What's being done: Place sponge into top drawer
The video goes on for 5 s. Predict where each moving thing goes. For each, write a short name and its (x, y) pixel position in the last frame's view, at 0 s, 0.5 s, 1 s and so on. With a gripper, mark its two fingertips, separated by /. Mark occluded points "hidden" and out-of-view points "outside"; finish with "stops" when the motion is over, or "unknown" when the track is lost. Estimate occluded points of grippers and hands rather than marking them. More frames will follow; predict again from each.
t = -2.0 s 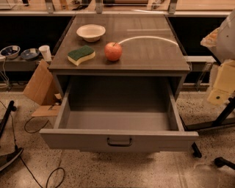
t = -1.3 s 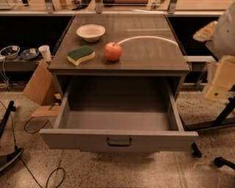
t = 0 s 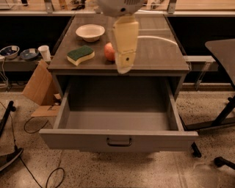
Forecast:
robot gripper with yellow fingers: (123, 71)/(90, 9) (113, 74)/(86, 20) (112, 75)/(90, 25) (110, 73)/(91, 26) (106, 65)/(91, 25) (102, 60)/(88, 23) (97, 60)/(84, 26) (93, 62)/(81, 30) (90, 65)/(78, 34) (88, 64)/(77, 35) (87, 64)/(76, 37)

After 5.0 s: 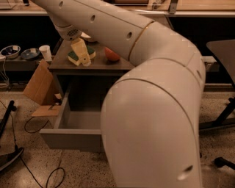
green and yellow sponge: (82, 55) (82, 55) (82, 55) (82, 55) (82, 55) (82, 55) (82, 55) (82, 56) (82, 55) (86, 55) (89, 57)
robot gripper with yellow fingers: (87, 64)/(76, 37) (86, 64)/(75, 38) (86, 63)/(75, 39) (88, 64)/(76, 41) (89, 65)/(77, 42) (91, 66)/(79, 44) (91, 66)/(80, 46) (90, 62)/(84, 53) (88, 58)/(84, 54) (94, 59)/(89, 54) (97, 61)/(92, 56)

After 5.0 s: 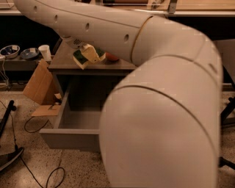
green and yellow sponge: (89, 57) (89, 63) (87, 72) (85, 78) (81, 82) (77, 87) (75, 91) (73, 94) (73, 95) (75, 96) (76, 97)
robot gripper with yellow fingers: (97, 61)/(92, 56) (97, 68)/(92, 62) (95, 77)/(90, 71) (93, 83)/(88, 77) (89, 87)/(84, 81) (85, 92)/(81, 86) (82, 96)/(78, 90) (79, 99)/(76, 93) (79, 100)/(75, 93) (80, 100)/(77, 94) (82, 102)/(79, 96)

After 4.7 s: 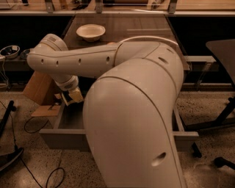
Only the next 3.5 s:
green and yellow sponge: (75, 96) (77, 98) (78, 98) (79, 97) (80, 97) (82, 98) (83, 99) (82, 108)
robot gripper with yellow fingers: (81, 101)/(78, 95) (82, 103)/(79, 96) (83, 102)/(80, 96) (83, 101)/(80, 95) (84, 102)/(81, 95) (86, 103)/(82, 96) (87, 105)/(83, 95) (88, 108)/(82, 90)

